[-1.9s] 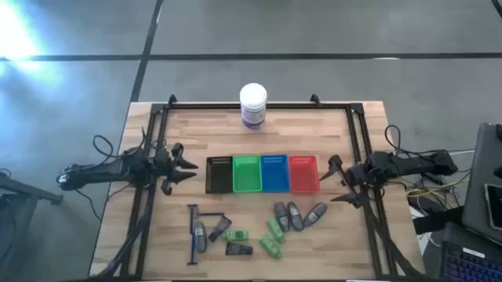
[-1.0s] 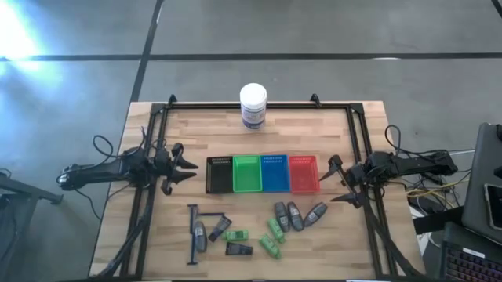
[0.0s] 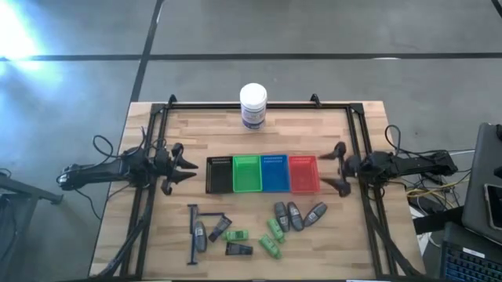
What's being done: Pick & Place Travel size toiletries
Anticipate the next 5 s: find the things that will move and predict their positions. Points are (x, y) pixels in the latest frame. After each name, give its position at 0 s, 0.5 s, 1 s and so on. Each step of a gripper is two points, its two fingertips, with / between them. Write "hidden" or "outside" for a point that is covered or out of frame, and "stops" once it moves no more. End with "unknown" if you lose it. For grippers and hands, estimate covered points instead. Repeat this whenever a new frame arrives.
robot's right gripper: (318, 177)/(317, 157) (318, 162)/(320, 146) (320, 154)/(317, 156) (320, 150)/(317, 153) (315, 157)/(315, 157) (314, 165)/(313, 168) (320, 186)/(331, 189) (312, 209)/(331, 213) (311, 211)/(330, 216) (312, 213)/(328, 215) (317, 220)/(327, 219)

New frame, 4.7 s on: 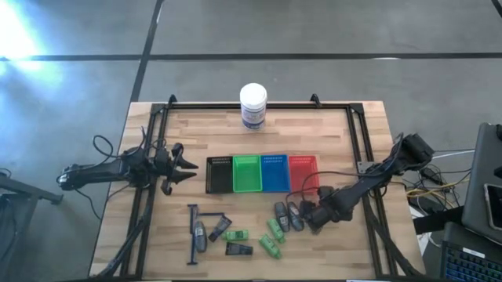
robot's right gripper: (314, 214)/(326, 215) (315, 224)/(325, 222) (304, 204)/(314, 202) (299, 168)/(308, 166) (295, 172)/(304, 170) (293, 171)/(305, 168) (294, 191)/(309, 185) (295, 218)/(310, 212) (291, 224)/(306, 216) (291, 220)/(304, 213) (291, 214)/(299, 208)

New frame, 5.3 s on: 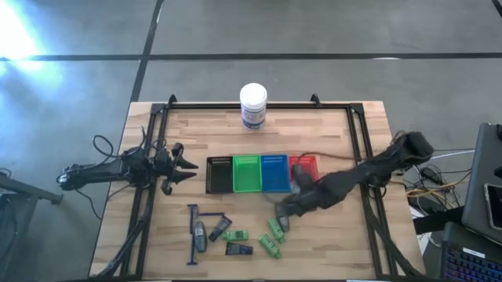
gray roll-on deodorant: (297, 196) hidden hidden hidden (307, 176) stops
gray roll-on deodorant: (282, 216) (282, 216) (282, 216) (282, 216) (282, 216) (282, 216) (288, 201) (298, 177) (305, 164) (306, 168) (306, 170)
robot's right gripper: (294, 202)/(303, 198) (306, 175)/(315, 174) (301, 175)/(314, 173) (288, 187)/(303, 183) (275, 212)/(290, 205) (273, 217)/(288, 211) (272, 215)/(281, 212) (297, 171)/(307, 170) (301, 169)/(311, 168) (299, 169)/(313, 167) (287, 175)/(303, 171)

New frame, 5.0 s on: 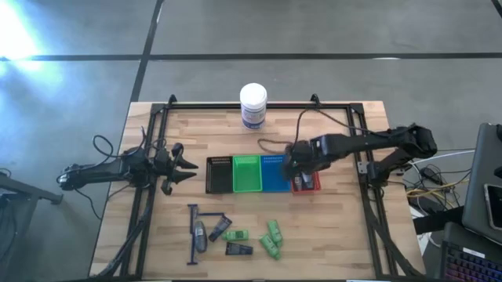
robot's left gripper: (198, 169)/(197, 174) (196, 162)/(194, 162) (198, 165)/(196, 164) (191, 185)/(193, 187) (196, 225)/(193, 231) (202, 222)/(193, 228) (206, 231)/(193, 235) (209, 238)/(197, 243) (210, 237)/(200, 242) stops
robot's right gripper: (287, 175)/(303, 171) (276, 197)/(292, 194) (276, 209)/(295, 206) (283, 213)/(299, 205) (288, 221)/(299, 205) (288, 221)/(299, 205) (288, 221)/(299, 205) (288, 221)/(299, 205) (288, 221)/(299, 205) (294, 230)/(303, 212) (281, 237)/(287, 216)

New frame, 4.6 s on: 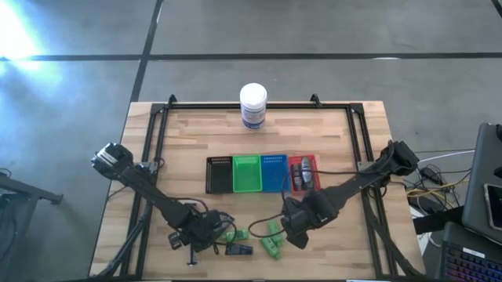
gray roll-on deodorant: hidden hidden hidden (238, 215) (243, 207) (247, 202) (246, 202) (255, 202) (256, 197) (266, 193) (275, 178)
robot's left gripper: (206, 234)/(197, 239) (211, 231)/(203, 239) (227, 219)/(221, 230) (244, 207)/(241, 219) (250, 196)/(249, 208) (250, 194)/(250, 206) (250, 195)/(249, 207) (260, 195)/(260, 207) (260, 186)/(264, 195) (270, 184)/(273, 194) (281, 170)/(281, 180)
robot's right gripper: (295, 232)/(303, 213) (280, 237)/(284, 216) (320, 206)/(316, 187) (337, 224)/(316, 205) (341, 208)/(324, 193) (329, 215)/(318, 201) (327, 217)/(319, 202) (321, 210)/(315, 195) (341, 207)/(323, 192) (333, 188)/(319, 179) (341, 177)/(326, 160)

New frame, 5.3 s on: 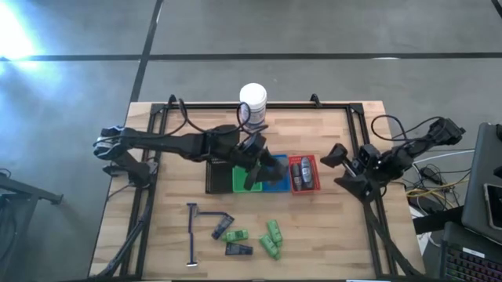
gray roll-on deodorant: (277, 172) (278, 173) (277, 183) (278, 186) (278, 191) (279, 192) (280, 190) (291, 182) (310, 173) (302, 168) (298, 172)
robot's left gripper: (283, 165)/(282, 175) (283, 168)/(282, 177) (282, 178)/(280, 188) (283, 181)/(281, 191) (282, 186)/(279, 197) (283, 186)/(281, 197) (285, 184)/(283, 196) (279, 184)/(278, 197) (267, 182)/(268, 195) (252, 187)/(253, 201) (241, 196)/(241, 211)
robot's right gripper: (334, 180)/(319, 162) (329, 184)/(313, 168) (300, 185)/(296, 169) (279, 191)/(280, 172) (276, 197)/(277, 179) (276, 196)/(277, 184) (279, 193)/(279, 182) (282, 187)/(283, 177) (306, 173)/(313, 168) (299, 167)/(306, 165) (293, 170)/(303, 167)

